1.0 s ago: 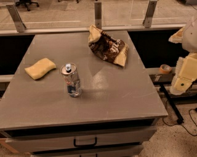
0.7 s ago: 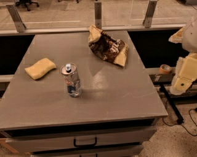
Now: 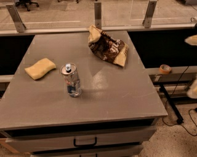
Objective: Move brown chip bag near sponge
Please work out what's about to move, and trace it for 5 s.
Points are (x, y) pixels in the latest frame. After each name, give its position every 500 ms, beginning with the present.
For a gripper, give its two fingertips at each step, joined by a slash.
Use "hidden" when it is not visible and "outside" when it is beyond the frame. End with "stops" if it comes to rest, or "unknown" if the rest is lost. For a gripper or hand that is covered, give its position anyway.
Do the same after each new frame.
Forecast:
brown chip bag: (108, 48) (108, 48) (108, 48) (108, 48) (108, 48) (108, 48) (108, 48) (108, 48) (108, 48) (108, 48) (103, 47)
robot gripper: (189, 95)/(185, 40) (193, 91)/(190, 45) (188, 91)/(184, 48) (170, 79)/(175, 41) (152, 74)/(160, 39) (133, 72)/(144, 40) (124, 68)/(137, 38) (110, 61)/(126, 33) (99, 57)/(115, 32) (95, 53)/(106, 33) (92, 46)/(98, 35)

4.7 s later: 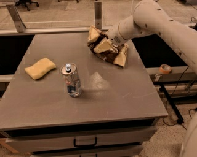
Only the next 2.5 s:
brown chip bag: (108, 48) (100, 47) (86, 45) (70, 42) (59, 43) (52, 49)
robot gripper: (95, 51)/(104, 34) (90, 44)/(95, 35) (78, 39)/(82, 32) (63, 35)/(66, 29) (52, 35)/(56, 29) (45, 40)/(46, 31)

